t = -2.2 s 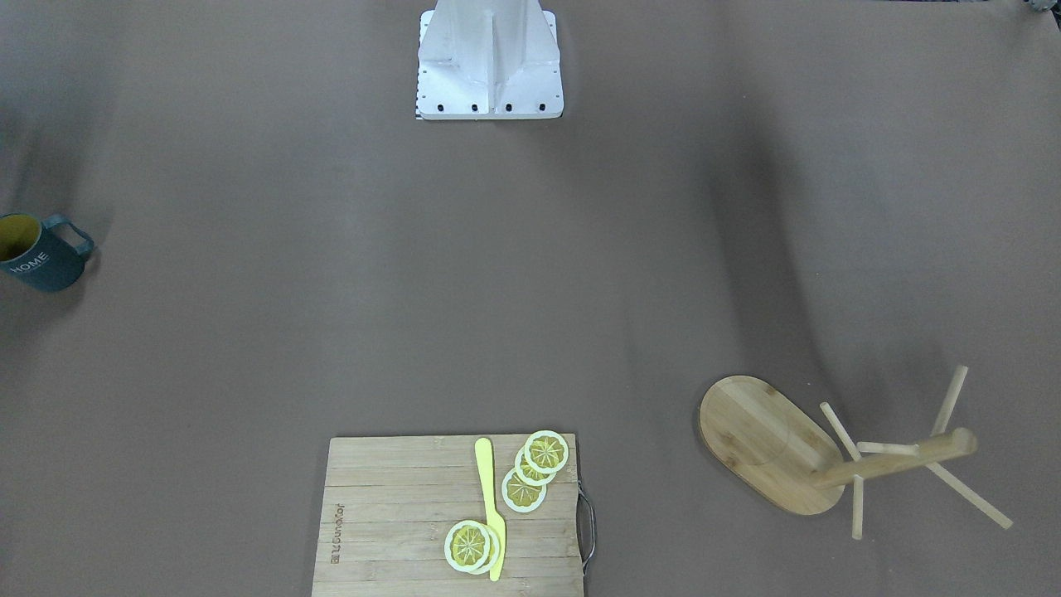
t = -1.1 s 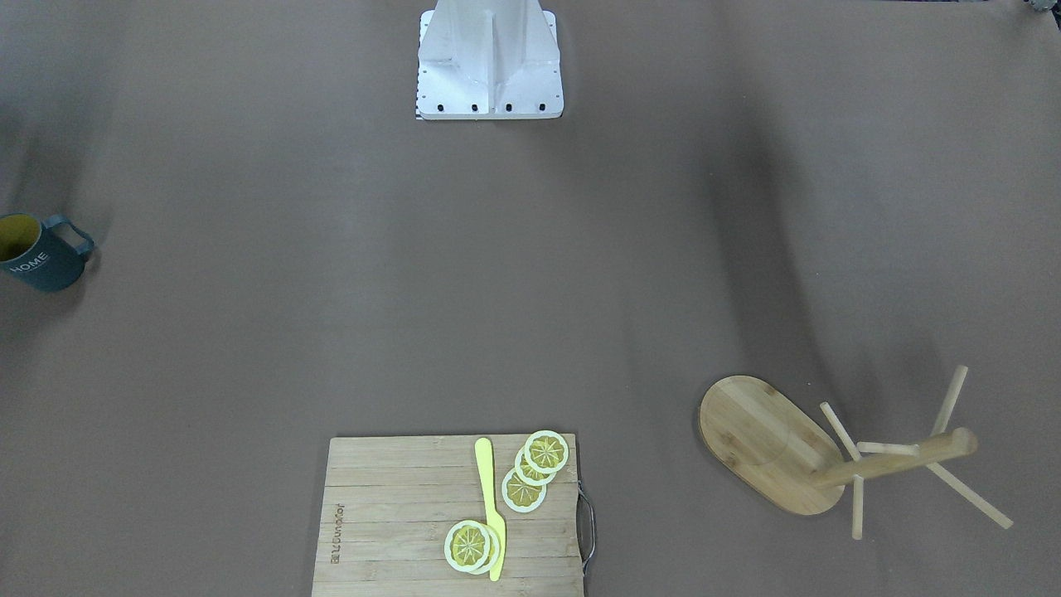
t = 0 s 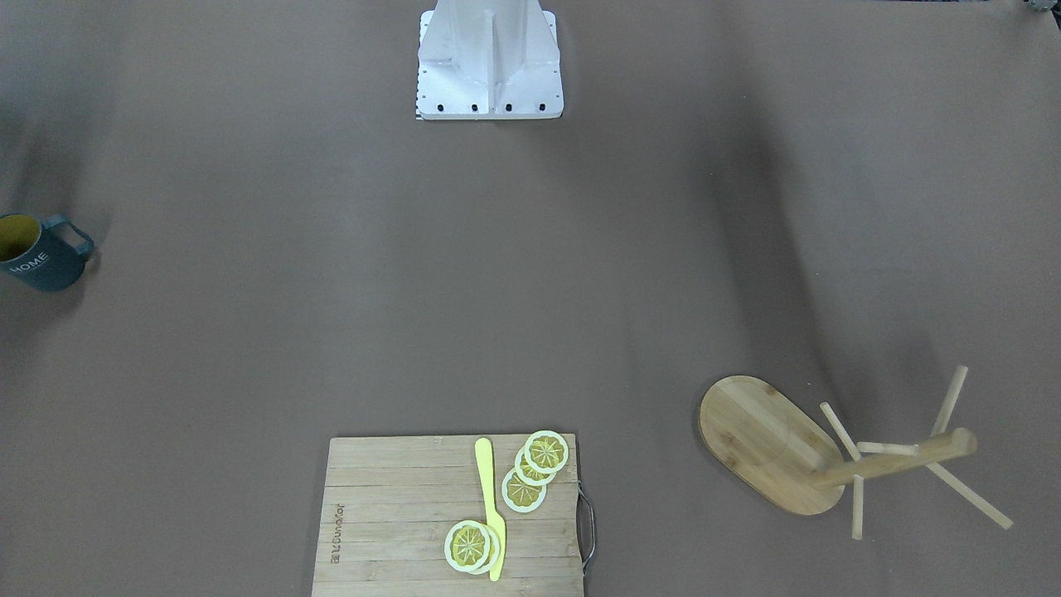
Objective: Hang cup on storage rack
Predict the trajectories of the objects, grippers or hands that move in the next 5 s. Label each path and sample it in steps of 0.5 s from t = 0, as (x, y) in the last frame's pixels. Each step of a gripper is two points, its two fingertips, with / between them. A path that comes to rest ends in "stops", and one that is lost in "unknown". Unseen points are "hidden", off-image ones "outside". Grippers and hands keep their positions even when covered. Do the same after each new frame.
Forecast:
blue mug: (40, 252) (40, 252) (40, 252) (40, 252) (40, 252) (40, 252) (48, 255) (80, 257) (236, 246) (392, 234) (470, 234)
robot's right gripper: outside outside outside outside (2, 223)/outside (8, 232)/outside outside (17, 260)/(14, 261) (170, 270)/(167, 271) (367, 241)/(364, 242) (452, 230)/(449, 231)

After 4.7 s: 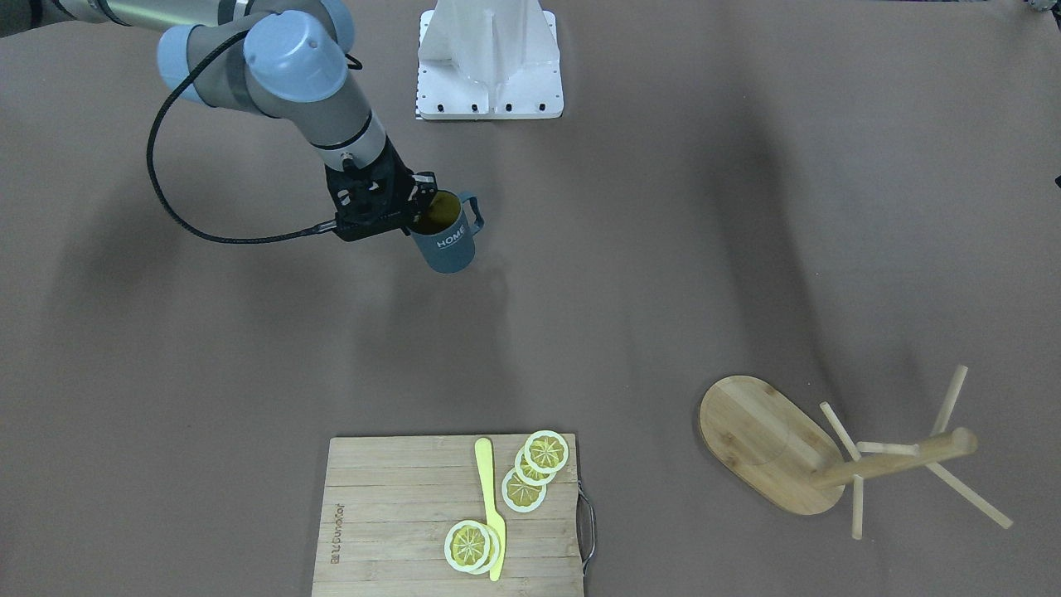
blue mug: (444, 231) (483, 235) (497, 241) stops
robot's left gripper: outside outside/(1059, 188) outside/(1047, 188) (1036, 222)/(984, 191) (895, 237)/(847, 185) (731, 250)/(685, 192) (633, 245)/(593, 195) (599, 245)/(564, 200) (566, 239)/(538, 200) (551, 242)/(527, 209) (543, 245)/(520, 212)
robot's right gripper: (406, 231)/(403, 231) (462, 232)/(460, 233) (478, 231)/(460, 236) (481, 226)/(423, 241) (371, 255)/(307, 274) (213, 290)/(144, 308) (14, 325)/outside outside outside stops

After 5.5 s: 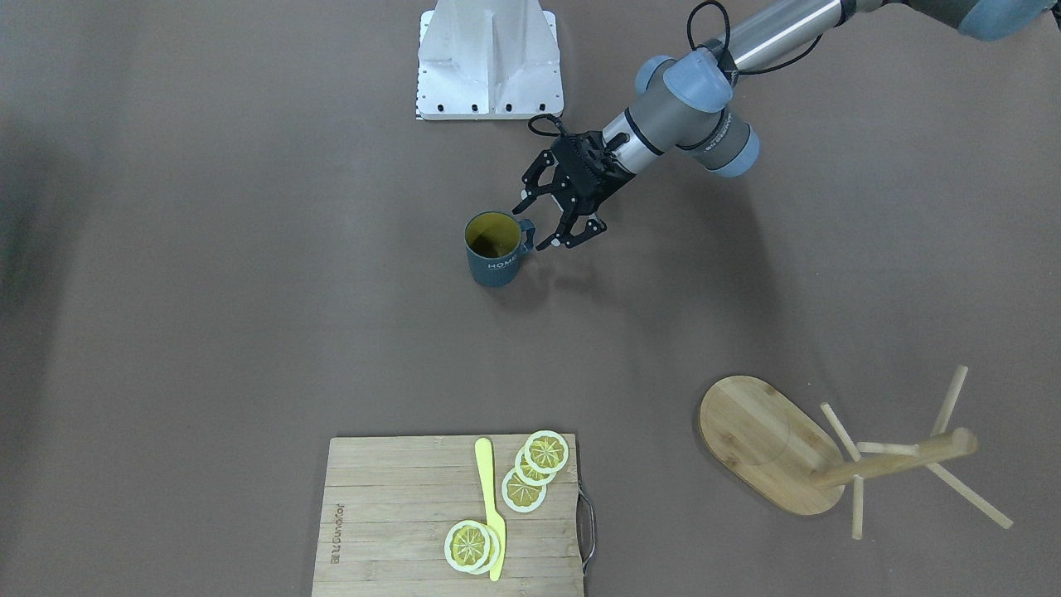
blue mug: (496, 249) (496, 249) (496, 249) (496, 246) (521, 265) (556, 293) (620, 327) (663, 352) (704, 385) (744, 424) (782, 452)
robot's left gripper: (537, 247)/(515, 213) (530, 244)/(512, 215) (528, 239)/(515, 217) (521, 229)/(514, 218) (528, 230)/(521, 219) (563, 257)/(554, 245) (628, 287)/(618, 276) (678, 309)/(669, 301) (709, 347)/(705, 342) (737, 379)/(742, 378) (777, 398)/(789, 399)

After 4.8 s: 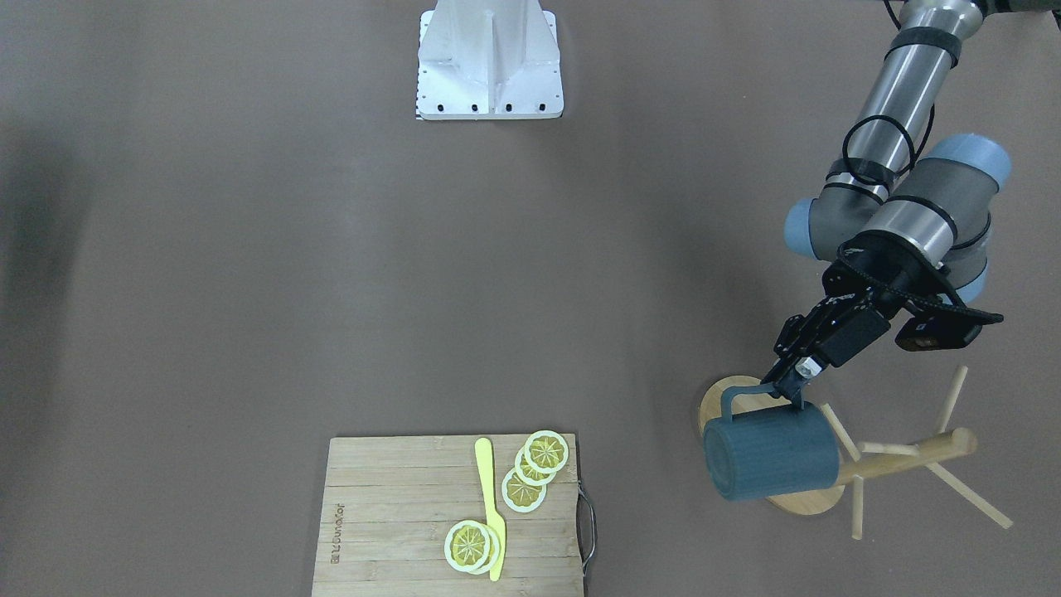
blue mug: (769, 448) (801, 460) (814, 458) (827, 453) (841, 447) (856, 441) (859, 444) (859, 450) stops
robot's left gripper: (763, 393)/(772, 394) (797, 405)/(811, 406) (812, 406)/(829, 408) (833, 393)/(849, 395) (844, 388)/(861, 389) (856, 389)/(873, 391) (860, 388)/(876, 389) (848, 383)/(894, 385) (836, 352)/(905, 350) (840, 326)/(883, 303) (954, 348)/(961, 309)

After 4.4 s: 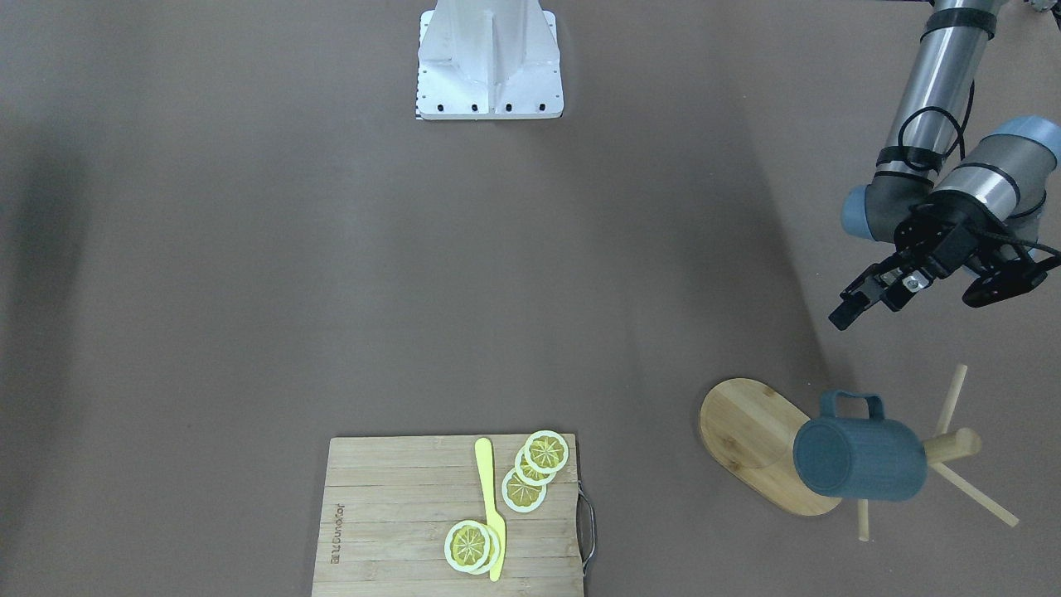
robot's left gripper: (835, 327)/(884, 310) (914, 339)/(930, 302) outside outside outside outside outside outside outside/(1058, 204) stops

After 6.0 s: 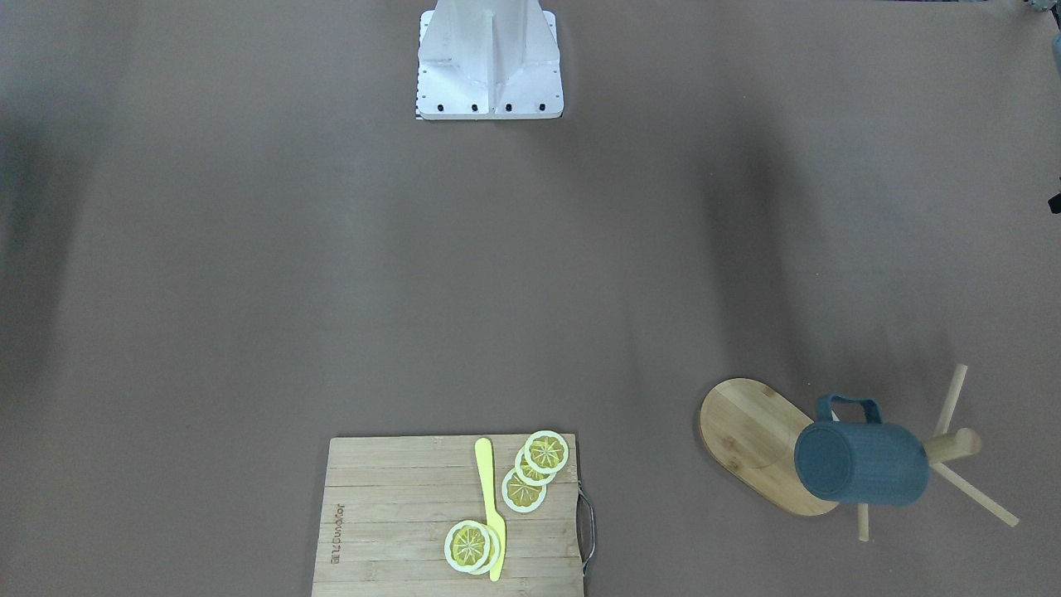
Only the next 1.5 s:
robot's left gripper: outside/(1056, 209) outside/(1055, 210) outside outside

